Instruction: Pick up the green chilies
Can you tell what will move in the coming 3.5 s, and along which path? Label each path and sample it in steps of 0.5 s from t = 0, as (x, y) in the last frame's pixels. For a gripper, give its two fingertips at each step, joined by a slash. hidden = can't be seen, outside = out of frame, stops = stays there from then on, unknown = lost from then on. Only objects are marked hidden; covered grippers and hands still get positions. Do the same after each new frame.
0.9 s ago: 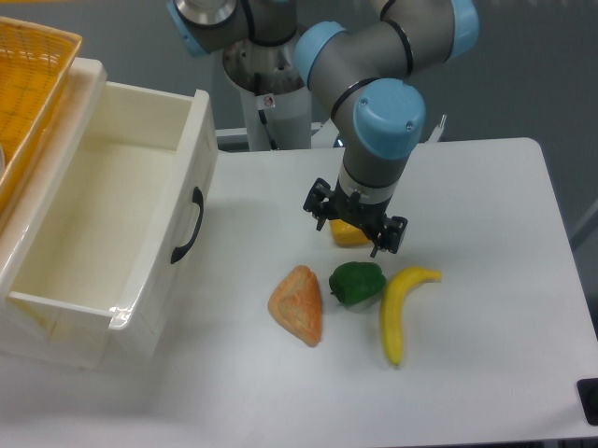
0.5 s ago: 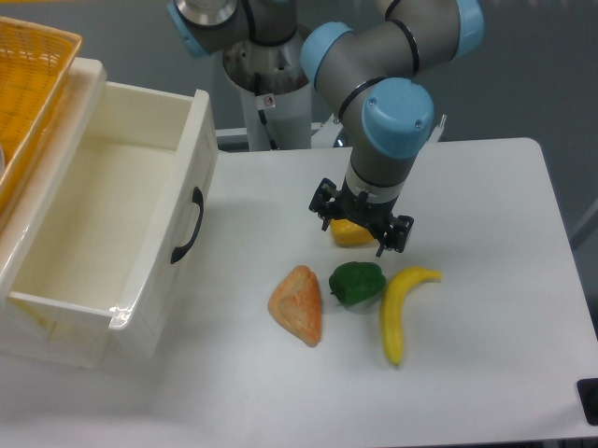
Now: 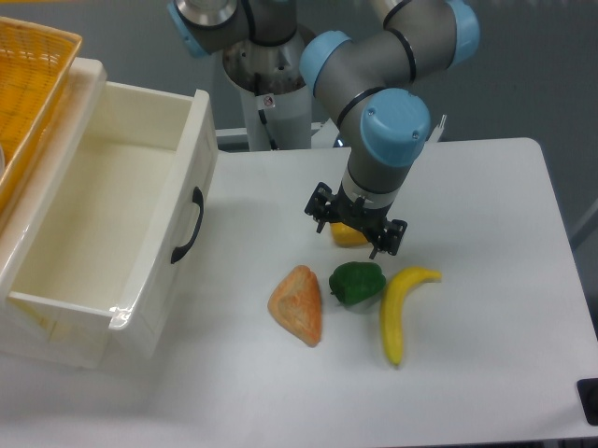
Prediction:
gripper: (365, 255)/(316, 232) (355, 263)/(310, 236) (360, 282)/(325, 246) (359, 293)/(327, 256) (362, 298)/(330, 261) (362, 301)/(331, 264) (356, 298)/(332, 269) (356, 293)/(342, 278)

